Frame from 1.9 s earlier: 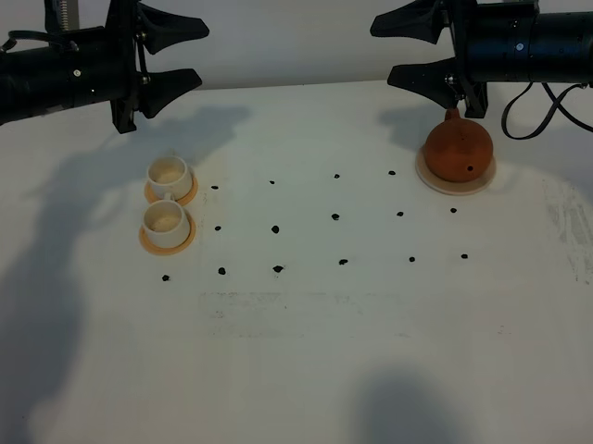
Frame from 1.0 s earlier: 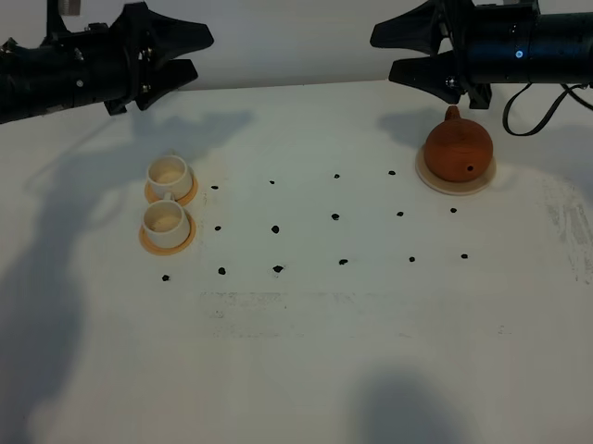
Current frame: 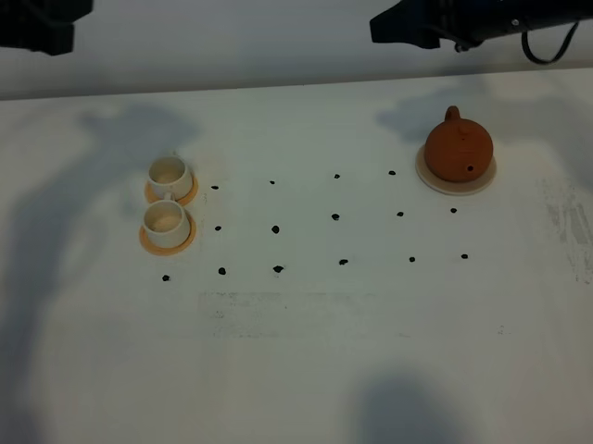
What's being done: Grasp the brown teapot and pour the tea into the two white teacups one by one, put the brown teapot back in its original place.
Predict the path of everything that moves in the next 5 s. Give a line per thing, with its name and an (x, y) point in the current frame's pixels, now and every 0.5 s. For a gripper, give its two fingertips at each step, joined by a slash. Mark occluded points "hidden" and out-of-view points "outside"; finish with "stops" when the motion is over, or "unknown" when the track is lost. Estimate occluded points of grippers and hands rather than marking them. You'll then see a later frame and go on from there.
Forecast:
right gripper: (372, 34)/(422, 44) (368, 37)/(413, 45) (371, 43)/(412, 50) (372, 54)/(407, 59) (361, 74)/(391, 75) (371, 96)/(393, 96) (381, 82)/(400, 86) (394, 81)/(410, 85) (407, 80)/(420, 84) (422, 78)/(433, 81) (432, 88)/(443, 90)

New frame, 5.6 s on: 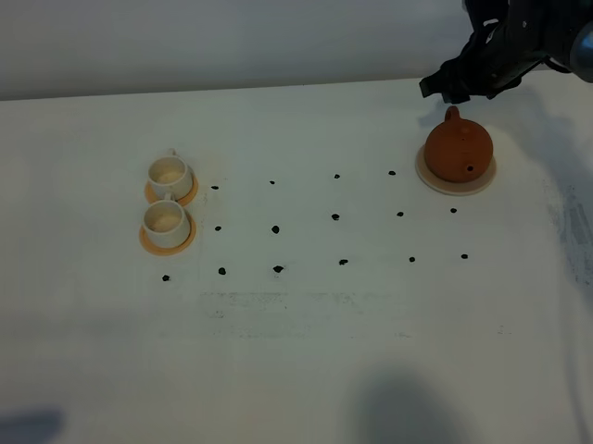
brown teapot: (459, 149) (459, 149) (459, 149) (460, 148) (461, 147) (463, 146) (465, 146) (467, 146) (468, 146) (472, 146) (476, 146)
right gripper: (445, 101)/(456, 103) (445, 103)/(457, 104) (444, 113)/(455, 115) (449, 112)/(460, 115) (455, 115)/(466, 117) (464, 114)/(475, 117) (469, 117)/(480, 118) (471, 120)/(482, 121) (476, 121)/(488, 121) (486, 121)/(497, 122) (494, 121)/(504, 121)

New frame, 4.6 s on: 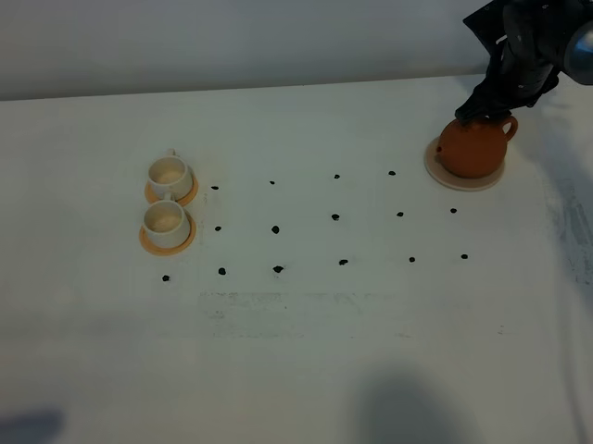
right gripper: (488, 121)/(499, 122) (494, 120)/(505, 121) (497, 121)/(508, 121) (505, 124)/(515, 123) (513, 127)/(524, 127) (520, 130)/(530, 130) (522, 124)/(532, 123) (530, 110)/(538, 110) (535, 107)/(544, 109) (534, 122)/(543, 124) (533, 137)/(542, 139)

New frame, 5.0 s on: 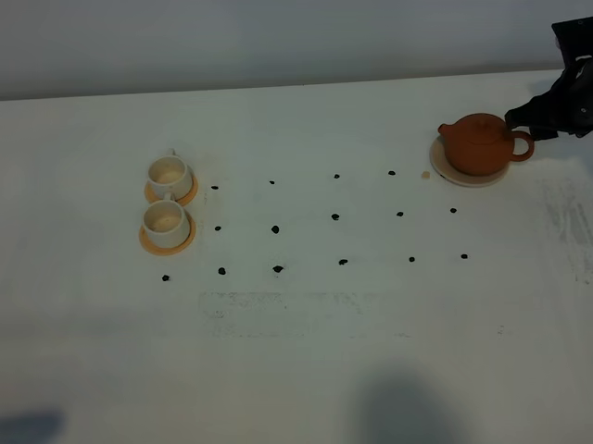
right gripper: (533, 137)/(542, 139) (527, 149)/(535, 151) (522, 162)/(528, 164) (515, 174)/(522, 175) (509, 185)/(514, 184) (510, 189)/(516, 189) (531, 149)/(537, 148) (517, 153)/(532, 154) (502, 157)/(527, 160) (491, 162)/(522, 162) (481, 168)/(517, 162)

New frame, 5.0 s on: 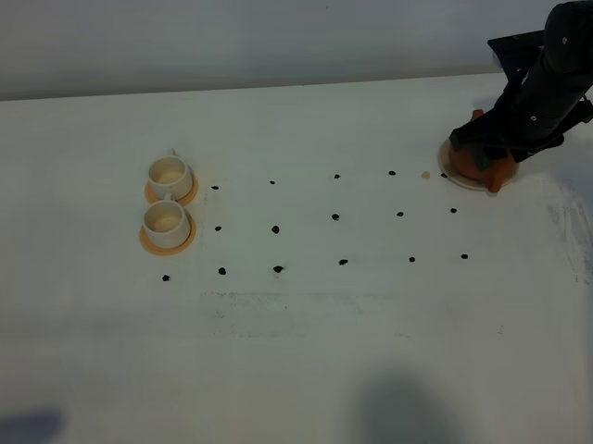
brown teapot: (484, 151) (484, 151) (484, 151) (484, 151) (482, 149) (480, 146) (479, 142) (477, 135) (476, 127) (472, 105) (457, 78)
right gripper: (481, 168)/(517, 162) (480, 171)/(515, 165) (480, 173)/(516, 166) (481, 174)/(516, 167) (483, 173)/(512, 167) (486, 171)/(506, 167) (488, 168)/(502, 166) (489, 160)/(502, 158) (489, 152)/(501, 150) (487, 130)/(499, 128) (473, 106)/(486, 106)

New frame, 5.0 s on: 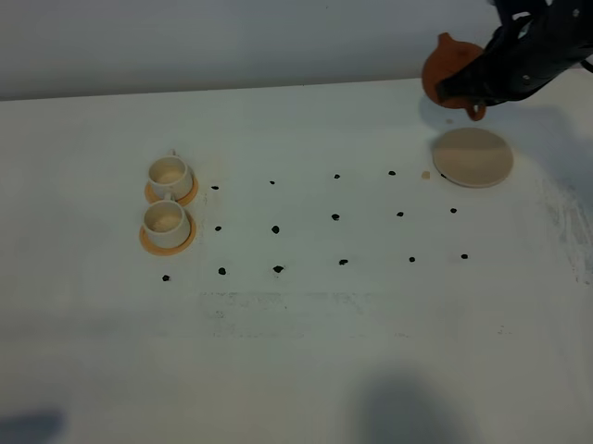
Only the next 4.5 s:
brown teapot: (456, 76) (386, 99) (317, 122) (264, 142) (233, 167) (222, 186) (216, 207) (214, 215) (211, 214) (211, 210)
right gripper: (472, 105)/(485, 105) (408, 130)/(421, 128) (344, 156)/(357, 152) (296, 178)/(308, 171) (268, 200)/(278, 191) (258, 213)/(268, 204) (254, 228)/(263, 218) (252, 233)/(261, 224) (250, 232)/(258, 222) (251, 228)/(259, 219)

